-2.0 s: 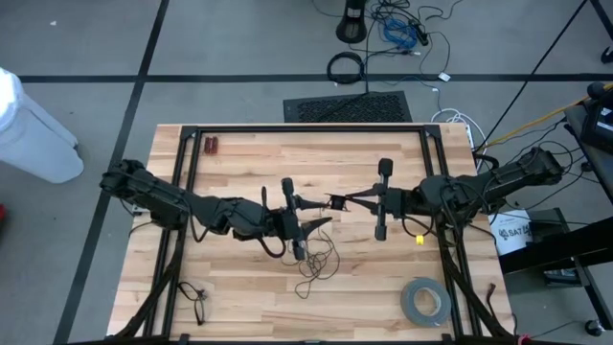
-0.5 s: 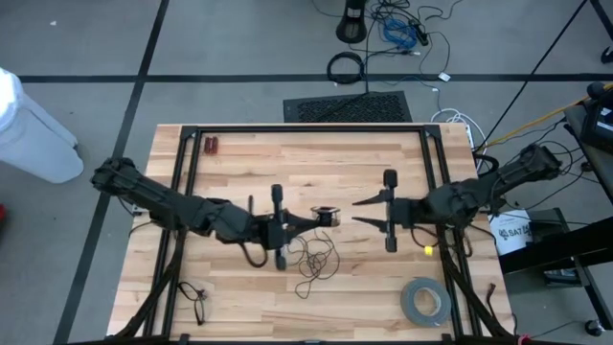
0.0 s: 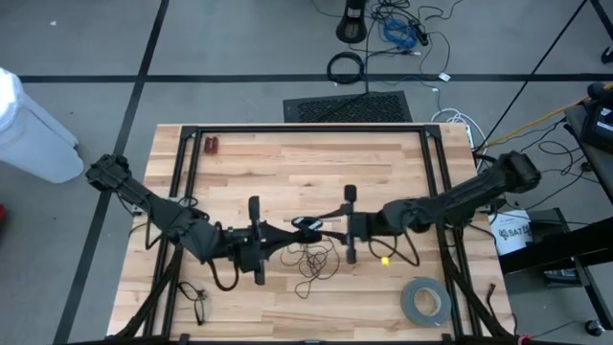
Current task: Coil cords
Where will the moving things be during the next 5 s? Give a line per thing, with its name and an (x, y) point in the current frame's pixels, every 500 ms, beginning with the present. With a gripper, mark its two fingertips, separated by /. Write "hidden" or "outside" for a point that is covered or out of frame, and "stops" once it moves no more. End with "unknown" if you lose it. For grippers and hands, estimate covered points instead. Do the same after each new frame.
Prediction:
black wire spool: (307, 230) (299, 234) (298, 233) (296, 233) (293, 234) (291, 234) (298, 250) (297, 270) (292, 287) (289, 270) (288, 258)
robot's left gripper: (299, 237)/(299, 237) (290, 241)/(290, 241) (290, 240)/(290, 240) (286, 243)/(286, 243) (284, 243)/(284, 243) (284, 240)/(284, 240) (289, 257)/(289, 257) (285, 275)/(285, 275) (280, 292)/(280, 292) (281, 274)/(281, 274) (277, 266)/(277, 266)
robot's right gripper: (314, 230)/(314, 219) (298, 241)/(297, 230) (284, 256)/(281, 246) (285, 253)/(283, 247) (294, 242)/(294, 242) (315, 227)/(315, 227) (300, 220)/(300, 220) (279, 216)/(279, 216) (280, 236)/(280, 236) (306, 250)/(306, 250) (334, 250)/(334, 249)

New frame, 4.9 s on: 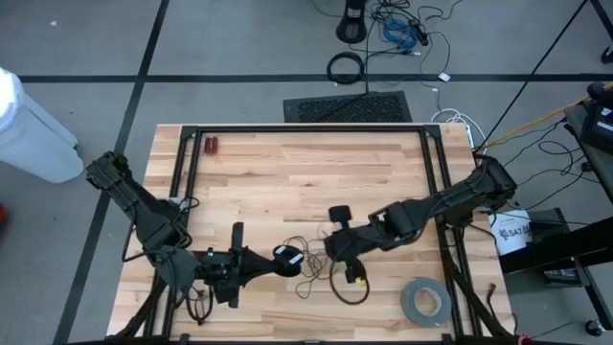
black wire spool: (287, 261) (289, 250) (291, 241) (289, 239) (287, 240) (282, 242) (279, 241) (280, 237) (278, 245) (273, 260) (269, 277)
robot's left gripper: (277, 267)/(277, 267) (280, 259)/(280, 259) (282, 249)/(282, 249) (280, 246)/(280, 246) (280, 247)/(280, 247) (274, 252)/(274, 252) (269, 247)/(269, 247) (272, 242)/(272, 242) (269, 244)/(269, 244) (260, 269)/(260, 269) (260, 275)/(260, 275)
robot's right gripper: (327, 250)/(327, 250) (337, 261)/(338, 253) (316, 259)/(317, 245) (288, 250)/(288, 236) (277, 248)/(276, 236) (282, 243)/(282, 243) (312, 245)/(312, 245) (311, 241)/(311, 241) (316, 251)/(316, 251) (322, 278)/(322, 278) (305, 259)/(303, 251)

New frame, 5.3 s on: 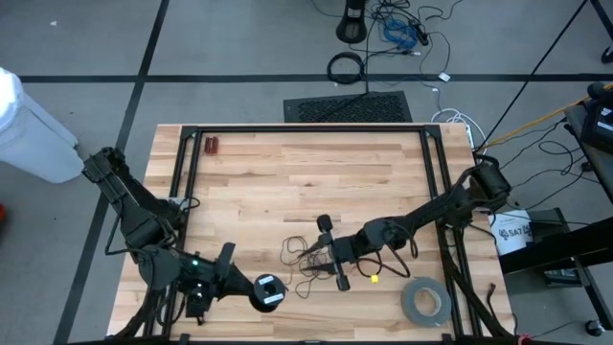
black wire spool: (268, 292) (266, 302) (273, 291) (277, 286) (278, 285) (279, 279) (281, 271) (280, 262) (280, 262) (280, 260) (284, 282)
robot's left gripper: (257, 293)/(257, 293) (256, 301)/(256, 301) (262, 293)/(262, 293) (268, 285)/(268, 285) (268, 285)/(268, 285) (267, 285)/(267, 285) (271, 273)/(271, 273) (270, 265)/(270, 265) (269, 265)/(269, 265) (270, 264)/(270, 264) (273, 286)/(273, 286)
robot's right gripper: (301, 269)/(298, 258) (301, 272)/(297, 261) (304, 278)/(300, 266) (288, 287)/(281, 272) (285, 280)/(285, 280) (297, 271)/(297, 271) (300, 264)/(300, 264) (315, 270)/(315, 270) (328, 275)/(328, 275) (342, 264)/(342, 264) (326, 221)/(326, 221)

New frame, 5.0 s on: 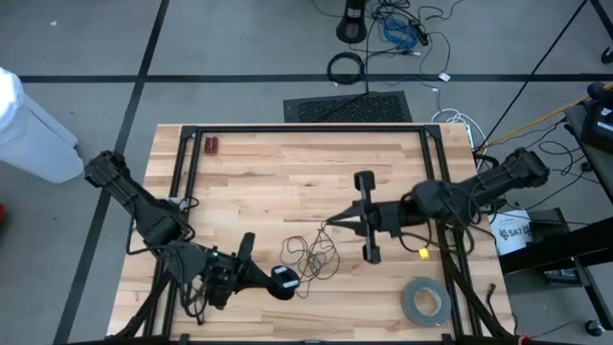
black wire spool: (284, 282) (290, 281) (305, 275) (291, 303) (279, 308) (272, 281) (270, 264) (270, 260) (272, 253) (275, 251) (276, 250)
robot's left gripper: (273, 286)/(273, 286) (279, 282)/(279, 282) (294, 277)/(294, 277) (283, 302)/(283, 302) (271, 312)/(271, 312) (263, 284)/(263, 284) (260, 269)/(260, 269) (260, 264)/(260, 264) (262, 259)/(262, 259) (267, 256)/(267, 256) (266, 255)/(266, 255)
robot's right gripper: (326, 221)/(326, 221) (309, 212)/(309, 212) (293, 218)/(293, 218) (287, 211)/(287, 211) (304, 227)/(304, 227) (333, 229)/(333, 229) (341, 234)/(341, 232) (327, 228)/(327, 219) (301, 248)/(298, 231) (291, 245)/(289, 229) (289, 241)/(288, 234)

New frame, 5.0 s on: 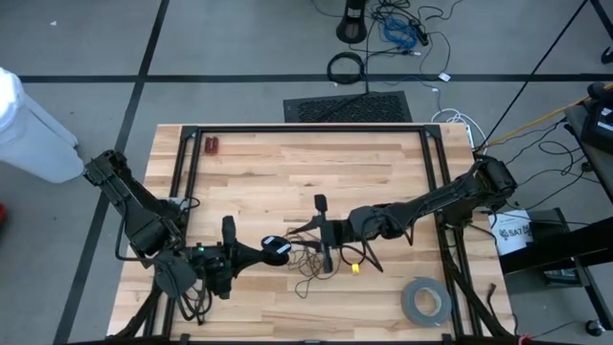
black wire spool: (276, 250) (275, 249) (274, 248) (277, 257) (278, 265) (270, 270) (265, 272) (264, 268) (264, 265) (264, 263) (266, 260)
robot's left gripper: (266, 255)/(266, 255) (266, 255)/(266, 255) (265, 253)/(265, 253) (270, 254)/(270, 254) (269, 272)/(269, 272) (262, 280)/(262, 280) (253, 279)/(253, 279) (251, 272)/(251, 272) (253, 269)/(253, 269) (255, 269)/(255, 269) (258, 263)/(258, 263)
robot's right gripper: (289, 241)/(288, 234) (301, 243)/(301, 243) (319, 246)/(319, 246) (294, 230)/(294, 230) (271, 209)/(271, 209) (283, 214)/(283, 214) (304, 234)/(304, 234) (324, 254)/(324, 254) (329, 263)/(329, 255) (310, 271)/(309, 258) (304, 287)/(302, 271)

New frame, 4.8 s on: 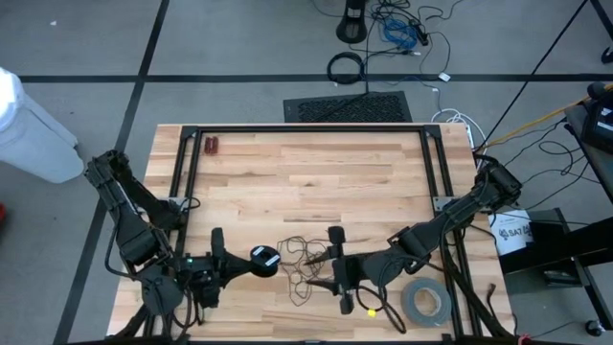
black wire spool: (264, 261) (268, 259) (268, 259) (269, 260) (275, 269) (278, 274) (277, 271) (277, 287) (271, 283) (268, 269) (267, 266)
robot's left gripper: (256, 265)/(256, 265) (259, 263)/(259, 263) (259, 263)/(259, 263) (260, 266)/(260, 266) (265, 273)/(265, 273) (267, 279)/(267, 279) (266, 272)/(266, 272) (267, 290)/(267, 290) (262, 287)/(262, 287) (258, 270)/(258, 270) (259, 272)/(259, 272)
robot's right gripper: (306, 281)/(304, 266) (302, 280)/(300, 265) (297, 275)/(296, 264) (299, 275)/(299, 275) (291, 266)/(291, 266) (280, 245)/(280, 245) (287, 248)/(287, 248) (280, 234)/(280, 234) (305, 247)/(305, 247) (334, 243)/(334, 243) (331, 259)/(331, 255)

